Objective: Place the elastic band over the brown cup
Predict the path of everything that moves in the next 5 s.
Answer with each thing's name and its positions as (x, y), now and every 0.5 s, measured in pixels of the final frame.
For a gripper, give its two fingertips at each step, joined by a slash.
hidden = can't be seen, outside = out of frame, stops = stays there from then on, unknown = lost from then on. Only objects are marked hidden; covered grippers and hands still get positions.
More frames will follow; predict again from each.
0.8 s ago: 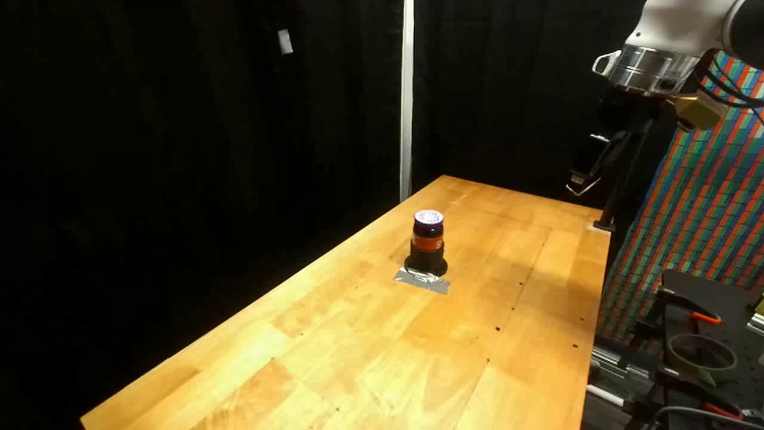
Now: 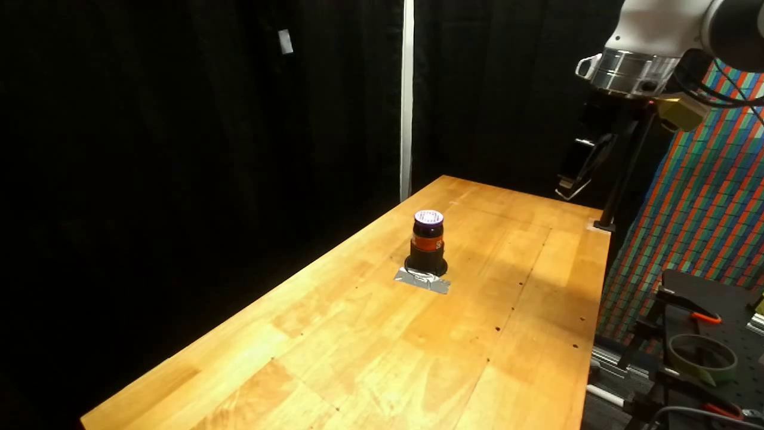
elastic band: (573, 191) (503, 195) (443, 199) (417, 206) (417, 214) (427, 218) (426, 222) (433, 223) (439, 223) (446, 223) (449, 229)
gripper: (578, 183)/(561, 198) (505, 187)/(483, 201) (454, 196)/(429, 207) (429, 203)/(403, 213) (429, 211)/(404, 222) (442, 213)/(417, 226) (440, 218)/(415, 230) (441, 220)/(416, 233) (456, 221)/(432, 236) (474, 225)/(451, 238) (479, 227)/(457, 240)

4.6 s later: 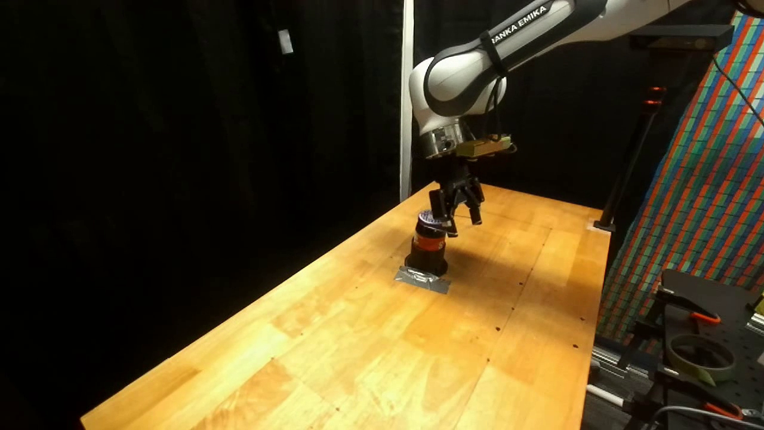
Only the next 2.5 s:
gripper: (477, 224)/(455, 237) (478, 231)/(456, 243) (479, 252)/(466, 262) (477, 259)/(476, 260) (471, 249)/(469, 250) (469, 235)/(469, 236)

